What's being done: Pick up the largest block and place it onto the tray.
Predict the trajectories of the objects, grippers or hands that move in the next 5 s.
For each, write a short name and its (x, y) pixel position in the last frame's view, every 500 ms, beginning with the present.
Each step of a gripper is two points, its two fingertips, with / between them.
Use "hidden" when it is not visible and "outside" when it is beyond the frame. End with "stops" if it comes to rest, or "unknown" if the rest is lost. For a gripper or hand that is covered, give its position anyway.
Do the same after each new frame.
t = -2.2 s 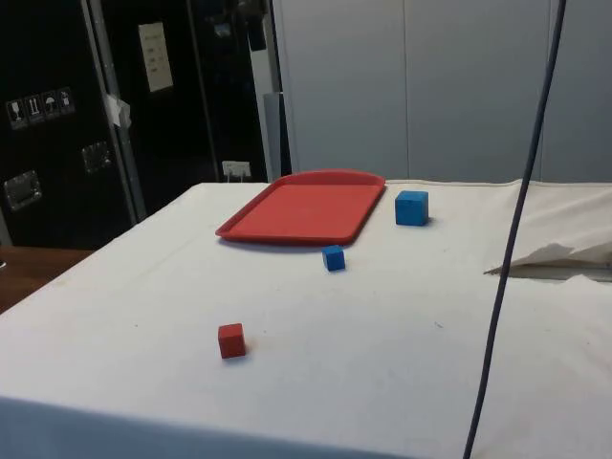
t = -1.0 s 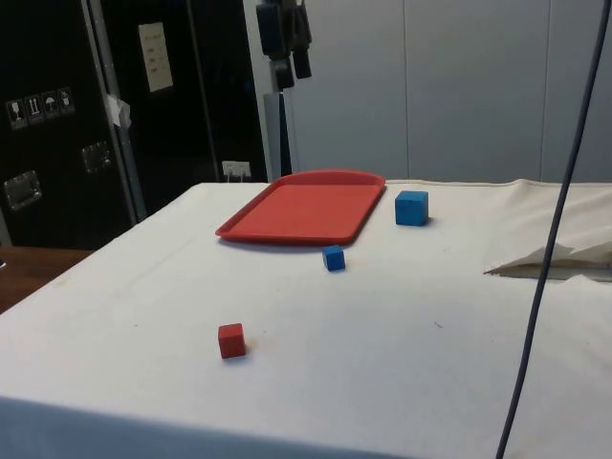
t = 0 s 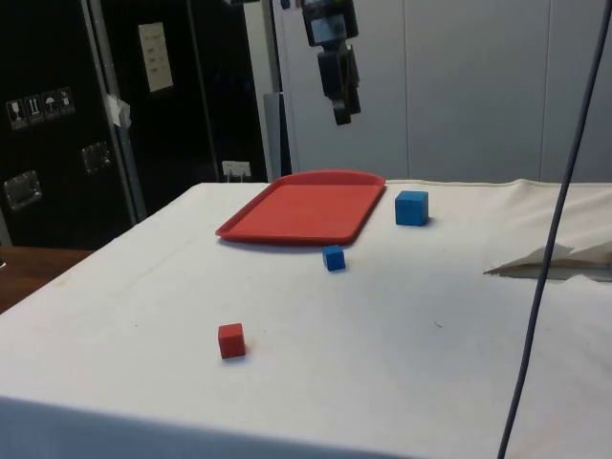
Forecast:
black gripper: (343, 123)/(355, 113) (362, 145)/(372, 134) (378, 158)/(386, 145) (392, 170)/(399, 155) (398, 178)/(408, 162) (405, 186)/(416, 168) (409, 192)/(421, 174) (409, 195)/(421, 178) (408, 199)/(421, 181) (408, 202)/(420, 184) (408, 206)/(420, 188)

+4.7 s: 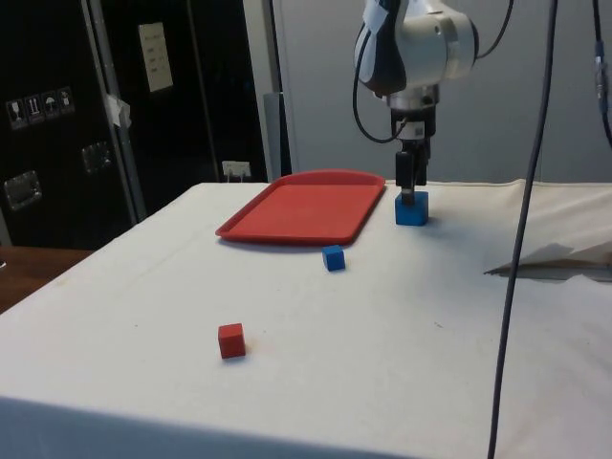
large blue block: (411, 208) (412, 207) (413, 206) (412, 201) (406, 194) (400, 186) (379, 174) (357, 161) (339, 150) (325, 156) (313, 173)
black gripper: (407, 204)/(420, 186) (409, 208)/(419, 190) (410, 212)/(419, 195) (409, 211)/(417, 195) (404, 203)/(411, 187) (397, 195)/(404, 179) (377, 182)/(383, 166) (355, 168)/(361, 154) (337, 158)/(344, 144) (323, 165)/(330, 150) (312, 182)/(319, 167)

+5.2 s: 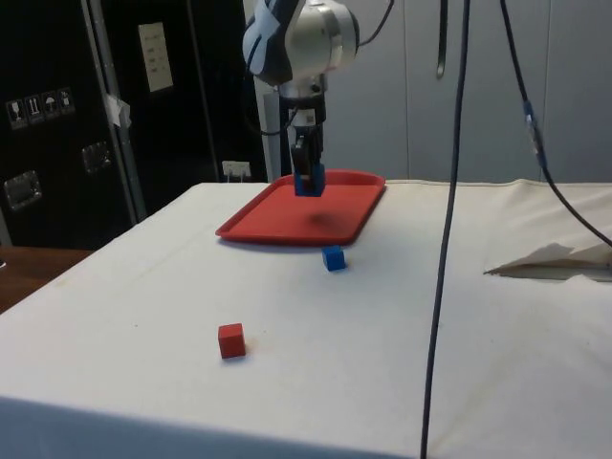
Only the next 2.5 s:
large blue block: (309, 180) (308, 191) (307, 204) stops
black gripper: (307, 189)/(315, 174) (305, 201)/(313, 186) (301, 196)/(312, 179) (295, 182)/(307, 165) (279, 158)/(292, 143) (262, 139)/(278, 124)

